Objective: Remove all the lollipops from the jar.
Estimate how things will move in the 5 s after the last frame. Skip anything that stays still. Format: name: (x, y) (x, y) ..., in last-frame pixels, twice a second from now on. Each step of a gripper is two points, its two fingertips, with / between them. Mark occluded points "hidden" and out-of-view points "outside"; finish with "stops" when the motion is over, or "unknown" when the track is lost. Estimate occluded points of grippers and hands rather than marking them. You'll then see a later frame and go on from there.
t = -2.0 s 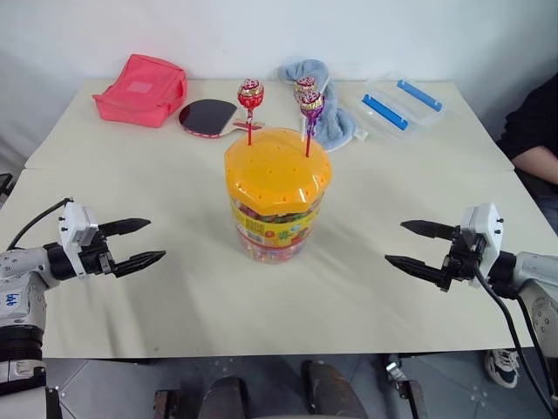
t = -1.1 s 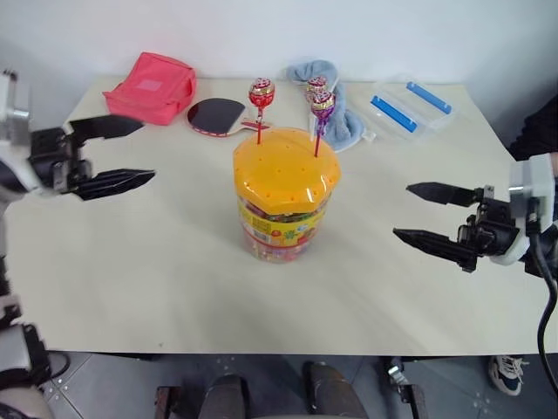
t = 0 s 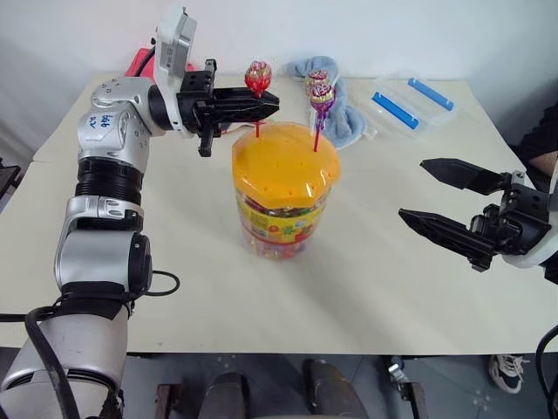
red lollipop: (258, 96) (233, 19) (184, 99) (155, 183) (139, 230) (136, 232) (134, 232) (131, 233) stops
purple lollipop: (320, 115) (307, 118) (310, 118) (311, 118) (314, 119) (309, 118) (306, 115) (306, 104) (307, 92) (334, 58) (413, 148)
left gripper: (279, 100)/(279, 107) (255, 14)/(256, 19) (194, 99)/(193, 103) (152, 180)/(151, 185) (118, 187)/(118, 192) (187, 90)/(207, 122) (187, 101)/(186, 145) (167, 122)/(168, 165) (147, 143)/(149, 185) (142, 145)/(144, 185) (142, 157)/(145, 197)
right gripper: (419, 163)/(398, 211) (426, 148)/(410, 203) (413, 157)/(404, 211) (403, 163)/(398, 216) (403, 163)/(398, 216) (401, 133)/(388, 188) (324, 117)/(308, 168) (304, 110)/(295, 141) (284, 104)/(281, 114) (297, 79)/(295, 87) (388, 160)/(386, 164)

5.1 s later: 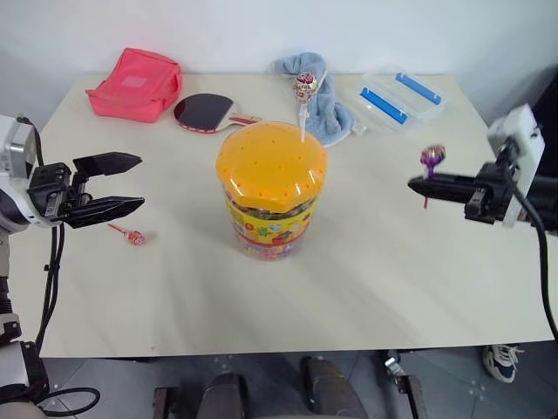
purple lollipop: (431, 173) (444, 218) (431, 220) (415, 218) (398, 216) (394, 214) (389, 213) stops
white-stick lollipop: (304, 104) (302, 104) (305, 104) (306, 103) (308, 103) (302, 103) (294, 94) (308, 54) (405, 68) (467, 221) (468, 237)
left gripper: (142, 160)/(145, 200) (139, 161)/(138, 209) (132, 153)/(131, 202) (128, 142)/(127, 193) (125, 132)/(123, 184) (129, 145)/(128, 196) (132, 159)/(134, 208) (135, 164)/(138, 210) (136, 165)/(138, 210) (135, 167)/(138, 210) (136, 180)/(140, 217)
right gripper: (410, 182)/(407, 184) (433, 223)/(431, 225) (415, 192)/(408, 205) (390, 149)/(379, 176) (365, 107)/(350, 147) (316, 103)/(307, 132) (279, 94)/(276, 108) (292, 51)/(289, 57) (390, 65)/(388, 70) (455, 218)/(453, 221) (452, 239)/(448, 242)

